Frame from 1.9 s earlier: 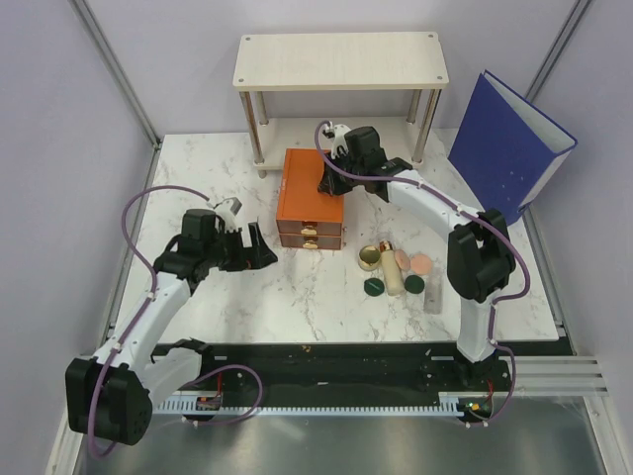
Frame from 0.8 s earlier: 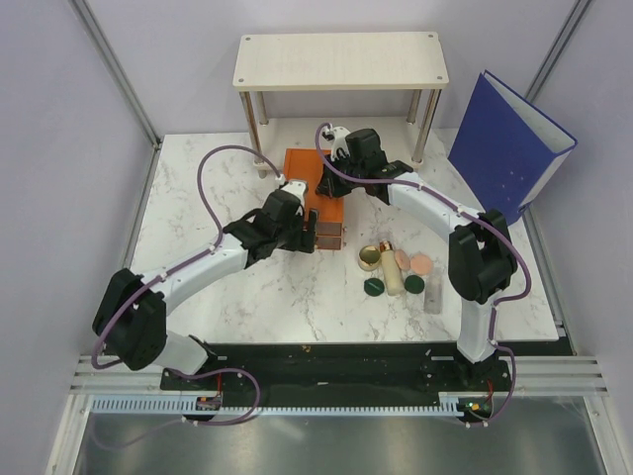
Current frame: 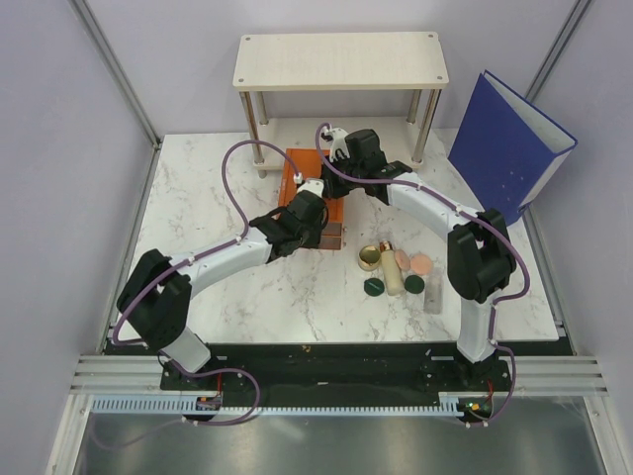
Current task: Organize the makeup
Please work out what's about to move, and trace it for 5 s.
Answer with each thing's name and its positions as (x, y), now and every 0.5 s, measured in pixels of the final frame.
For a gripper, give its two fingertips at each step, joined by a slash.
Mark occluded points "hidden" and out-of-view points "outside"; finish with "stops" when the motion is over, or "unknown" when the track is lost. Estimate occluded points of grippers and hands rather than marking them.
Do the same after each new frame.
clear drawer with gold handle: (311, 196) (311, 196) (310, 207) (307, 223) (306, 232) stops
robot's left gripper: (304, 232)/(316, 234) (303, 232)/(317, 234) (302, 242)/(316, 246) (296, 267)/(309, 271) (297, 276)/(309, 280) (299, 306)/(299, 306) (294, 280)/(309, 287) (308, 250)/(330, 260) (281, 195)/(293, 195) (302, 173)/(302, 173) (307, 179)/(307, 179)
robot's right gripper: (314, 194)/(314, 194) (313, 195)/(313, 195) (312, 196)/(312, 196) (310, 197)/(310, 197) (309, 197)/(309, 197) (309, 197)/(309, 197) (309, 197)/(309, 197) (327, 201)/(333, 199) (356, 224)/(381, 217) (367, 250)/(386, 247) (371, 259)/(389, 258)

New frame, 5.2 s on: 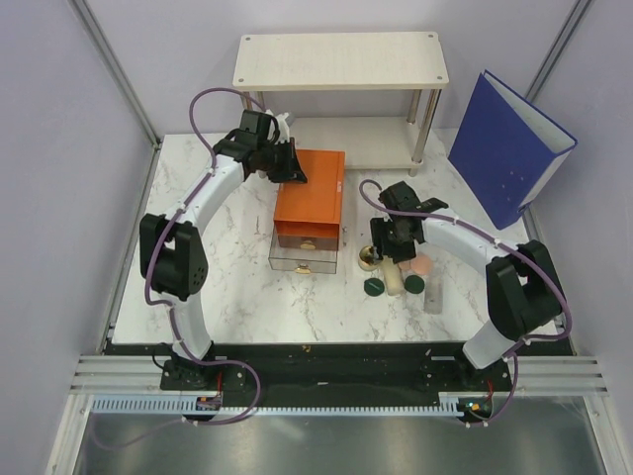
cream pump bottle: (391, 268) (391, 268) (393, 270) (392, 253) (366, 217) (322, 217) (309, 228) (306, 237) (305, 244) (305, 250) (305, 251)
robot's right gripper: (375, 262)/(392, 261) (377, 266)/(397, 265) (383, 269)/(397, 268) (384, 247)/(399, 245) (357, 216)/(371, 210) (309, 218)/(322, 210) (301, 229)/(313, 220) (301, 240)/(313, 230) (301, 250)/(312, 241) (301, 257)/(312, 248) (300, 259)/(312, 248)

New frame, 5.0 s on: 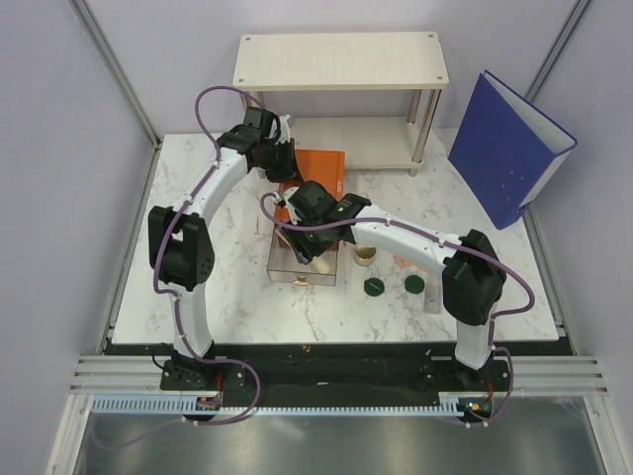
clear rectangular bottle: (433, 292) (433, 292) (433, 292) (433, 293) (432, 293) (428, 278) (419, 239) (362, 223) (321, 227) (315, 234) (313, 235)
robot's right gripper: (300, 259)/(312, 248) (298, 252)/(315, 238) (347, 212)/(378, 204) (406, 267)/(436, 271) (415, 294)/(442, 298) (430, 295)/(431, 295) (418, 240)/(424, 241) (346, 230)/(354, 227) (315, 232)/(323, 228) (319, 238)/(327, 234) (314, 241)/(333, 231)

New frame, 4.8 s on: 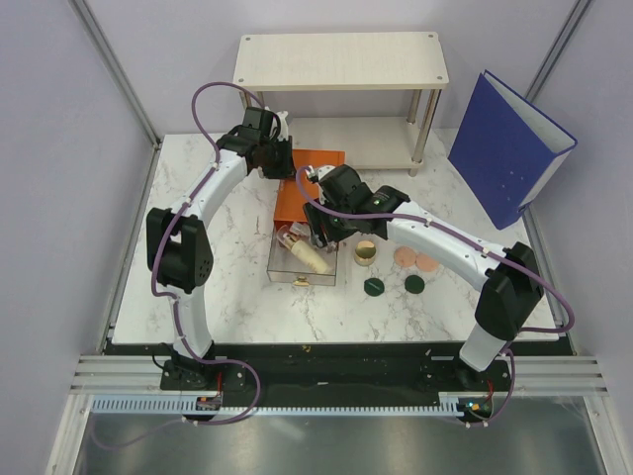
cream pump bottle: (305, 250) (305, 250) (305, 250) (305, 250) (305, 250) (305, 250) hidden (306, 237) hidden hidden hidden
clear rectangular bottle: (314, 237) (313, 233) (313, 233) (315, 230) (316, 228) (316, 228) hidden (318, 223) hidden hidden hidden
clear drawer with gold handle: (305, 243) (305, 243) (305, 243) (305, 243) (305, 243) (305, 243) (305, 243) (305, 231) (308, 208) (310, 195) (310, 195)
robot's right gripper: (314, 240)/(333, 231) (319, 236)/(325, 233) (304, 225)/(304, 225) (298, 226)/(298, 226) (301, 230)/(301, 230) (295, 227)/(295, 227) (290, 295)/(290, 295) (307, 284)/(307, 284) (315, 244)/(315, 244) (318, 230)/(318, 230) (318, 209)/(318, 209)

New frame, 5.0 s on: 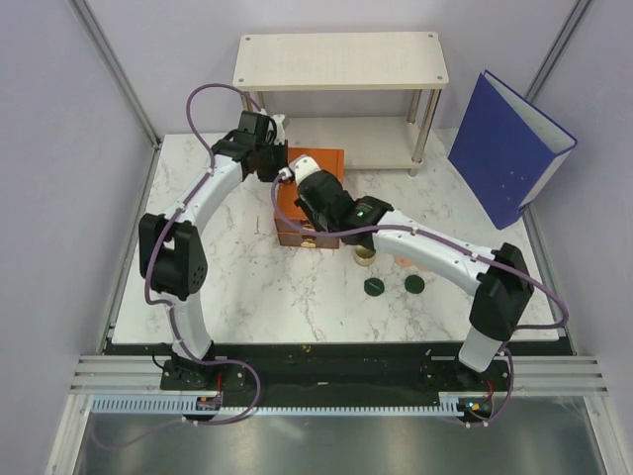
robot's left gripper: (291, 180)/(291, 180) (263, 202)/(282, 204) (271, 235)/(295, 239) (284, 260)/(304, 257) (294, 277)/(304, 259) (304, 264)/(306, 245) (314, 258)/(313, 243) (309, 256)/(307, 245) (309, 249)/(307, 241) (310, 244)/(309, 241) (310, 243)/(310, 242)
robot's right gripper: (318, 209)/(318, 209) (327, 166)/(327, 166) (316, 181)/(316, 181) (311, 181)/(311, 181) stops

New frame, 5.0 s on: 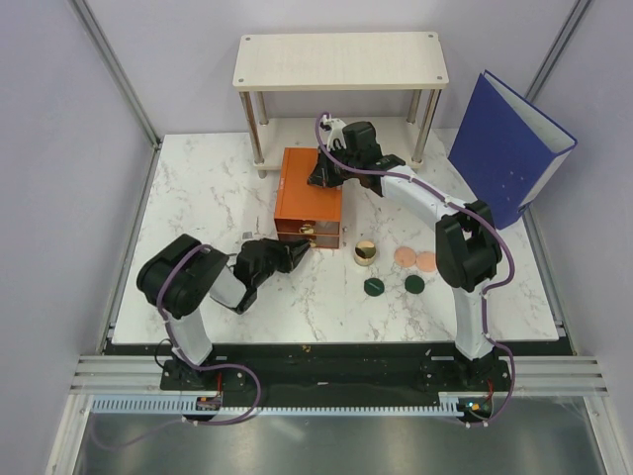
clear drawer with gold handle: (311, 210) (311, 211) (310, 219) (310, 236) (309, 251) stops
robot's left gripper: (310, 243)/(310, 242) (312, 243)/(312, 242) (310, 251)/(310, 250) (308, 272)/(309, 271) (306, 289)/(306, 288) (297, 306)/(313, 288) (292, 237)/(313, 230) (291, 185)/(291, 185) (296, 190)/(296, 190) stops
robot's right gripper: (309, 183)/(309, 183) (310, 183)/(310, 183) (310, 183)/(310, 183) (310, 184)/(310, 184) (309, 188)/(309, 188) (309, 189)/(309, 189) (313, 191)/(313, 191) (347, 180)/(364, 178) (360, 254)/(384, 244) (357, 255)/(381, 246) (358, 253)/(374, 248)

